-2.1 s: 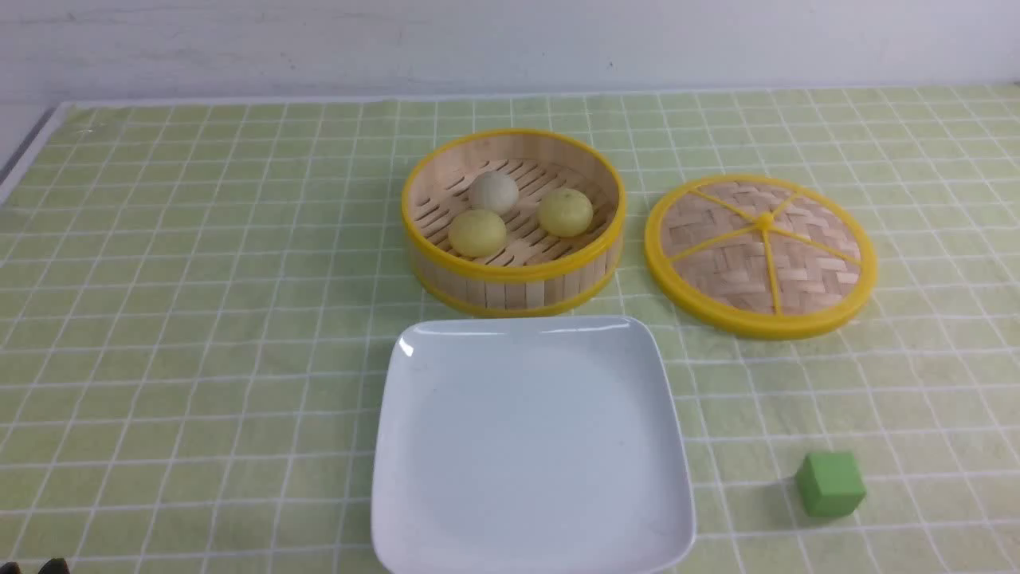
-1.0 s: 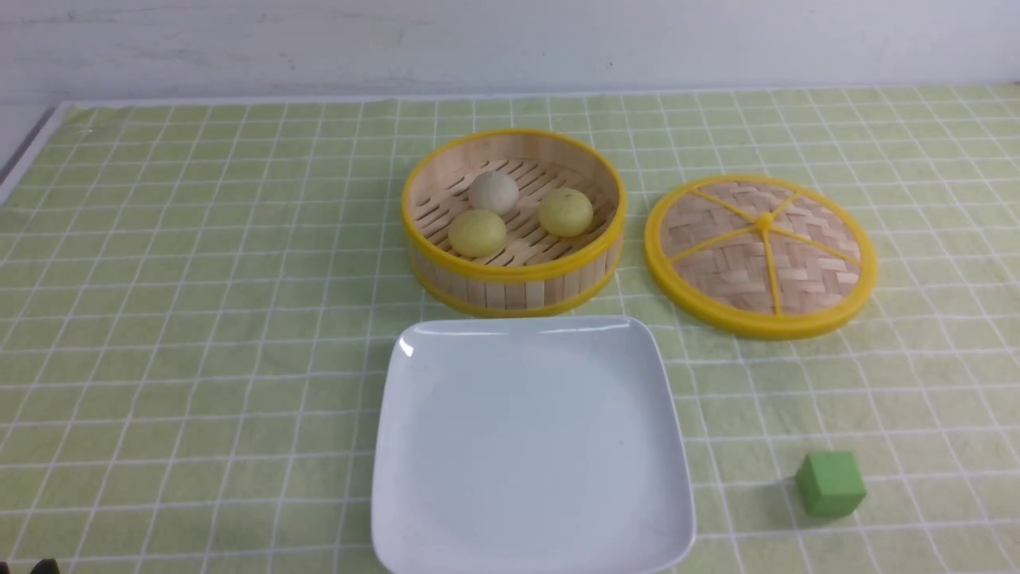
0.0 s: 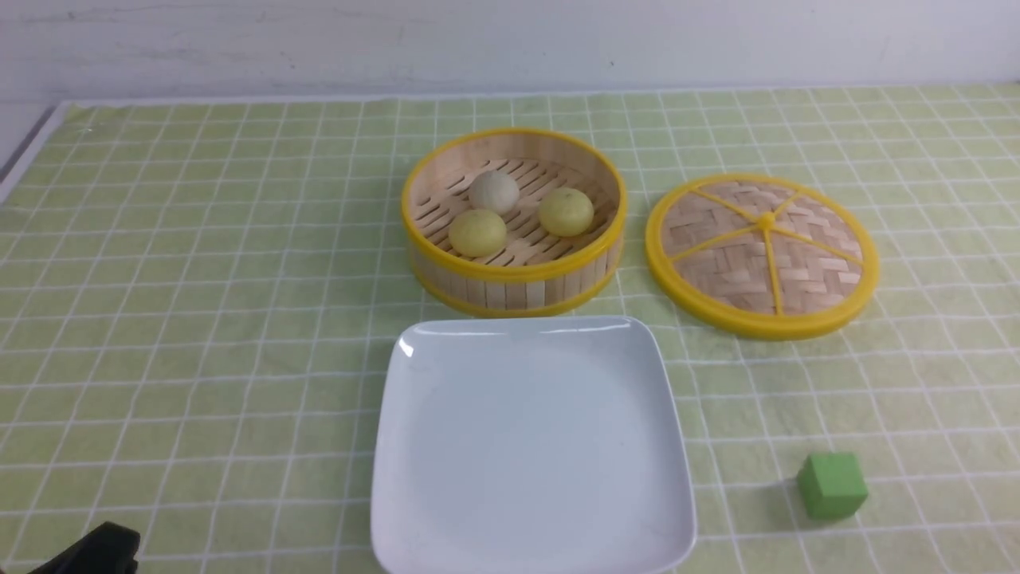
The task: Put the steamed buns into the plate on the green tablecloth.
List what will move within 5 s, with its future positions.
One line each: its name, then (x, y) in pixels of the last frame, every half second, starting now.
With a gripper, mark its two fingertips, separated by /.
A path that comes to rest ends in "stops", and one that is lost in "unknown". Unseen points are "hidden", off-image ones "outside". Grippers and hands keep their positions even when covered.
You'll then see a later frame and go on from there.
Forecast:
yellow steamed bun: (564, 212) (564, 212) (564, 212) (577, 197) (596, 174) (596, 324) (598, 403) stops
yellow steamed bun: (477, 233) (477, 233) (477, 233) (477, 233) (477, 233) (477, 233) (477, 233) (477, 233) (476, 233) (475, 233) (367, 196)
robot's left gripper: (117, 562)/(119, 537) outside outside outside outside outside (177, 548)/(200, 538) (329, 348)/(330, 348) (422, 207)/(466, 197) (453, 234)/(466, 232) (354, 138)/(357, 138)
robot's right gripper: outside outside (741, 293)/(774, 290) (569, 203)/(605, 191) (585, 199)/(588, 198) (610, 366)/(615, 365) (646, 319)/(674, 306) (923, 484)/(923, 484) (906, 470)/(907, 470) (902, 456)/(904, 455) (906, 455)/(909, 453)

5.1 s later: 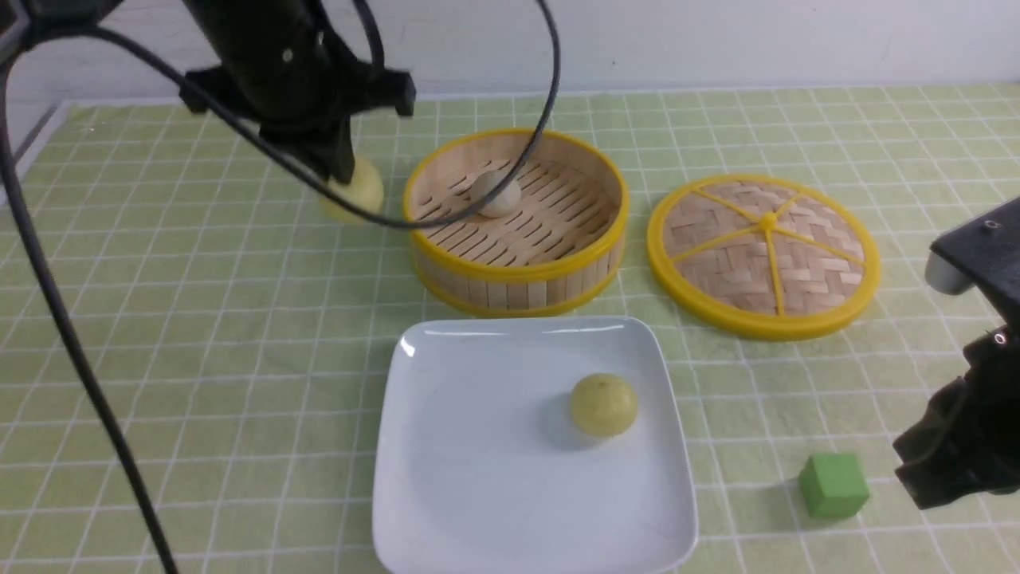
yellow steamed bun: (351, 190) (385, 273) (420, 356) (443, 411) stops
white steamed bun: (494, 193) (494, 193) (494, 193) (493, 185) (487, 147) (468, 198) (492, 393) (507, 480) stops
robot's left gripper: (345, 175)/(347, 175) (444, 384)/(474, 385) (488, 168)/(490, 168) (473, 187)/(521, 186) (480, 215)/(488, 216) (460, 54)/(464, 54) (504, 472)/(512, 474) (488, 463)/(550, 479) (482, 461)/(536, 476) (497, 463)/(498, 463) (509, 453)/(509, 453)
robot's right gripper: (906, 455)/(909, 453) (904, 451)/(909, 448) (903, 452)/(910, 447) (896, 456)/(906, 449) (892, 456)/(904, 449) (894, 461)/(907, 452) (908, 470)/(916, 465) outside outside outside outside

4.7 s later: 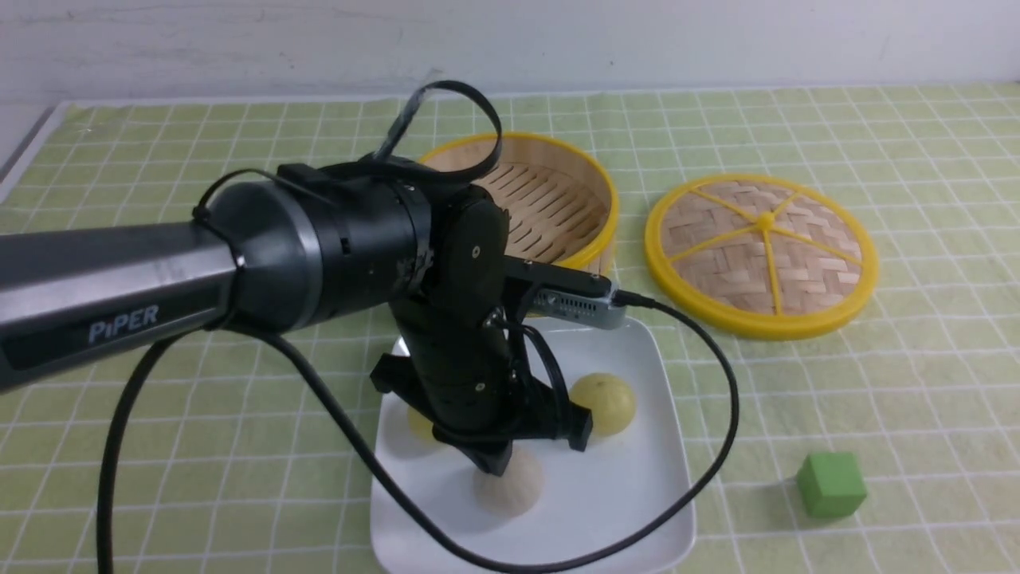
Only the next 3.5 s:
robot's left gripper: (499, 460)/(500, 460) (510, 429)/(510, 429) (450, 319)/(450, 319) (267, 436)/(268, 436) (337, 435)/(339, 435) (289, 511)/(292, 513) (52, 558)/(59, 558) outside

